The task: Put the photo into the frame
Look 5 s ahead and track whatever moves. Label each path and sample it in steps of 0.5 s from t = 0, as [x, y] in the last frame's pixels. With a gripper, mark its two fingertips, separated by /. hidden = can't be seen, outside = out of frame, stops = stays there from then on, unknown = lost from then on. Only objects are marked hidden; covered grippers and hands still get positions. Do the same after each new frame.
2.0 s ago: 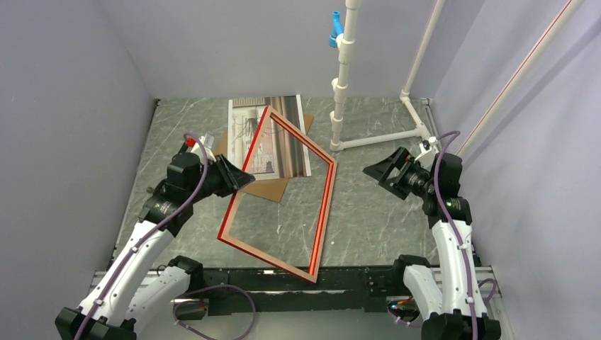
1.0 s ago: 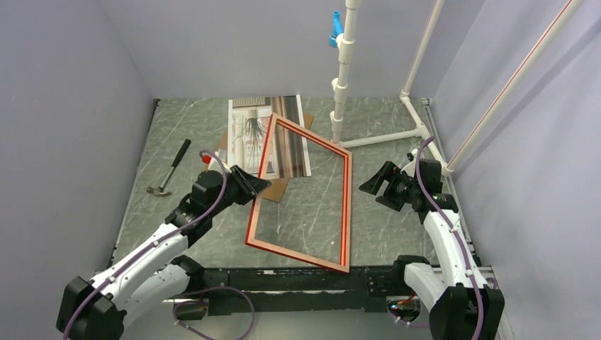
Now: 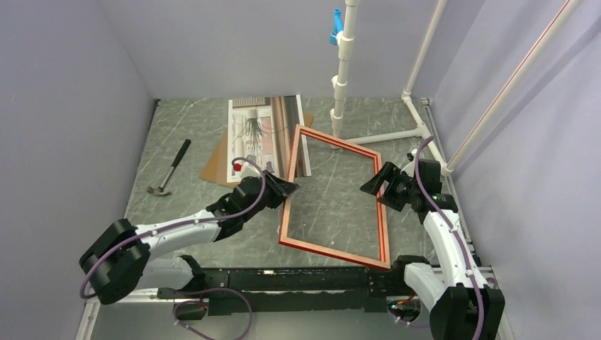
wooden picture frame: [336, 196] [339, 205] [338, 206] [335, 205] [348, 205] [361, 206] [368, 206] stops
robot's left gripper: [294, 188]/[297, 185] [287, 206]/[300, 199] [284, 211]/[297, 210] [287, 212]/[289, 212] [299, 212]/[301, 212] [313, 213]/[314, 213] [311, 214]/[333, 209] [272, 190]/[292, 181] [226, 165]/[245, 153] [200, 175]/[220, 164] [207, 179]/[225, 167]
robot's right gripper: [362, 187]/[378, 198] [363, 190]/[381, 201] [364, 190]/[382, 202] [364, 191]/[383, 202] [364, 190]/[382, 201] [362, 190]/[381, 201] [359, 191]/[379, 202] [340, 191]/[361, 198] [301, 169]/[322, 173] [284, 166]/[305, 171] [280, 168]/[299, 174]

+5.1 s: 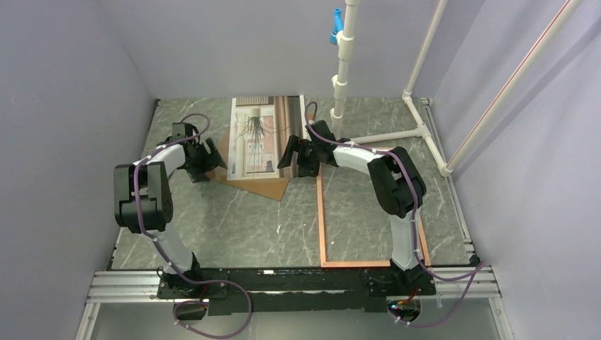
robot's left gripper: [209, 178]/[227, 167] [213, 189]/[229, 179] [215, 208]/[232, 198] [229, 225]/[247, 218] [219, 226]/[243, 217] [228, 209]/[248, 200] [229, 206]/[247, 197] [232, 207]/[248, 199] [233, 207]/[249, 199] [227, 204]/[244, 196] [223, 196]/[242, 190]
robot's right gripper: [278, 167]/[297, 175] [280, 173]/[299, 180] [280, 180]/[300, 186] [302, 219]/[324, 223] [321, 214]/[345, 220] [326, 188]/[343, 197] [317, 175]/[327, 184] [313, 176]/[319, 183] [307, 175]/[309, 179] [309, 179]/[309, 179] [316, 175]/[316, 175]

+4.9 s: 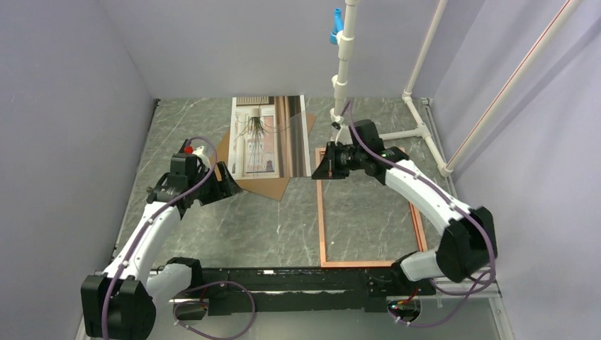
wooden picture frame: [368, 206] [368, 206] [368, 206] [367, 206] [359, 206] [351, 207] [342, 207] stops
printed photo: [269, 136] [269, 136] [269, 136] [269, 136] [267, 136] [262, 136] [256, 136] stops
clear plastic sheet: [275, 179] [316, 184] [347, 189] [360, 192] [354, 193] [344, 192] [335, 190] [321, 180] [324, 180] [330, 188] [333, 193]
robot's left gripper: [223, 196]/[241, 190] [252, 204]/[271, 200] [300, 200]/[320, 198] [307, 203]/[322, 203] [310, 201]/[313, 201] [297, 201]/[300, 201] [284, 202]/[294, 201] [271, 185]/[285, 182] [281, 189]/[291, 186] [282, 197]/[293, 195] [284, 202]/[292, 201]
robot's right gripper: [313, 176]/[313, 176] [351, 173]/[352, 173] [388, 179]/[388, 179] [402, 179]/[403, 179] [388, 180]/[388, 180] [375, 178]/[376, 178] [364, 175]/[365, 175] [343, 163]/[344, 163] [349, 160]/[349, 160] [358, 169]/[358, 169] [360, 172]/[360, 172]

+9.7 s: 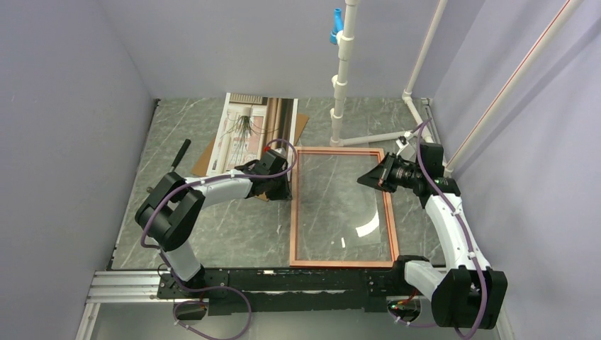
robot's right gripper: [358, 180]/[359, 180] [365, 182]/[366, 183] [364, 194]/[365, 195] [360, 194]/[368, 198] [355, 192]/[373, 202] [355, 195]/[374, 205] [355, 200]/[377, 208] [359, 200]/[383, 208] [361, 195]/[386, 204] [366, 197]/[392, 205] [366, 196]/[392, 205]

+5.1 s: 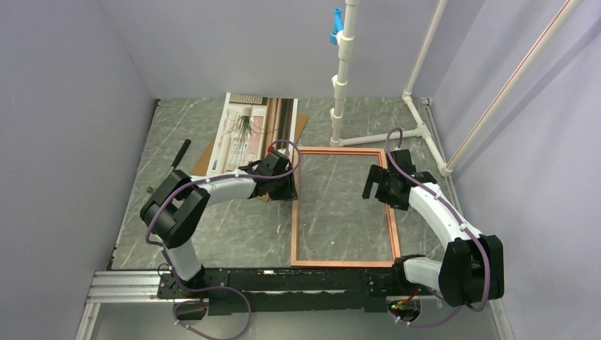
robot's left gripper: [288, 198]/[297, 197] [294, 200]/[304, 199] [296, 202]/[308, 200] [272, 190]/[287, 186] [229, 177]/[247, 170] [216, 172]/[236, 166] [222, 169]/[239, 165] [225, 174]/[241, 170] [227, 174]/[241, 170] [226, 174]/[241, 169] [224, 163]/[241, 158]
robot's right gripper: [366, 196]/[391, 205] [363, 196]/[388, 205] [357, 193]/[381, 202] [333, 193]/[357, 198] [282, 175]/[305, 178] [265, 171]/[288, 175] [271, 172]/[295, 177] [273, 165]/[291, 176] [274, 170]/[283, 178] [278, 178]/[278, 178] [282, 175]/[282, 175]

